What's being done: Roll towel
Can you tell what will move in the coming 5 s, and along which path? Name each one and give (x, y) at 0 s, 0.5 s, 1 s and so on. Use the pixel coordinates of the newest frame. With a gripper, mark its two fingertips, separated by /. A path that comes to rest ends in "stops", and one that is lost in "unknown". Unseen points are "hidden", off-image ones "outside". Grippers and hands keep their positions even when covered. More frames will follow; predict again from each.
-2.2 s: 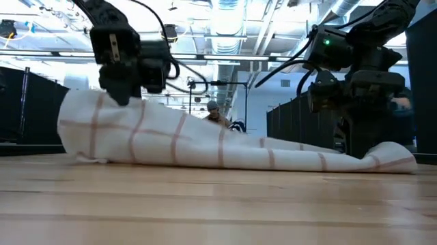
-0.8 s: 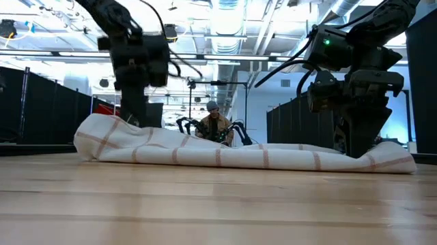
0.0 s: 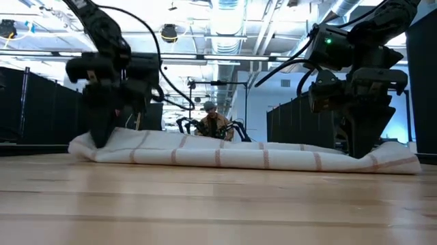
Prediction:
white towel with red stripes: (239, 153) (234, 154) (238, 155) (241, 155) (245, 156) (249, 157) (255, 157) (254, 157) (254, 157) (257, 156) (259, 156)
robot's left gripper: (101, 140)/(99, 135) (92, 151)/(91, 146) (116, 135)/(114, 130) (77, 163)/(76, 158) (126, 120)/(125, 115) (113, 160)/(113, 156) (115, 121)/(116, 115) (101, 152)/(101, 148) (95, 150)/(95, 148) (147, 91)/(147, 85) (134, 137)/(134, 133)
robot's right gripper: (359, 161)/(356, 166) (348, 157)/(346, 161) (316, 154)/(317, 155) (349, 165)/(347, 165) (337, 146)/(334, 148) (371, 169)/(364, 168) (360, 136)/(355, 138) (388, 165)/(382, 163) (361, 164)/(358, 163) (322, 123)/(321, 125) (381, 138)/(375, 138)

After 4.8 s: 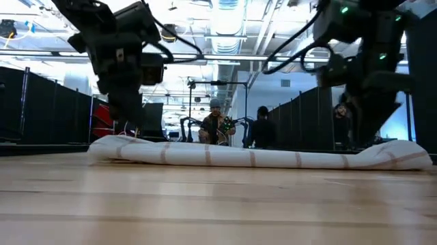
robot's left gripper: (143, 120)/(143, 115) (117, 154)/(116, 151) (127, 122)/(127, 116) (123, 149)/(123, 147) (141, 99)/(141, 95) (130, 74)/(129, 74) (145, 54)/(145, 54) (145, 64)/(145, 64) (139, 60)/(139, 60) (127, 52)/(127, 52) (119, 52)/(119, 52)
robot's right gripper: (359, 144)/(354, 143) (410, 162)/(403, 159) (388, 133)/(383, 133) (392, 160)/(389, 157) (367, 119)/(364, 120) (277, 56)/(277, 57) (311, 13)/(311, 13) (337, 43)/(337, 43) (338, 33)/(338, 33) (356, 17)/(356, 17) (352, 37)/(352, 37)

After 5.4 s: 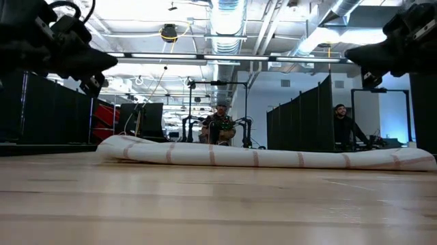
robot's left gripper: (116, 60)/(116, 60) (115, 61)/(115, 61) (115, 61)/(115, 61) (115, 61)/(115, 61) (115, 61)/(115, 61) (108, 52)/(108, 52) (114, 61)/(114, 61) stops
robot's right gripper: (346, 53)/(346, 53) (341, 65)/(341, 65) stops

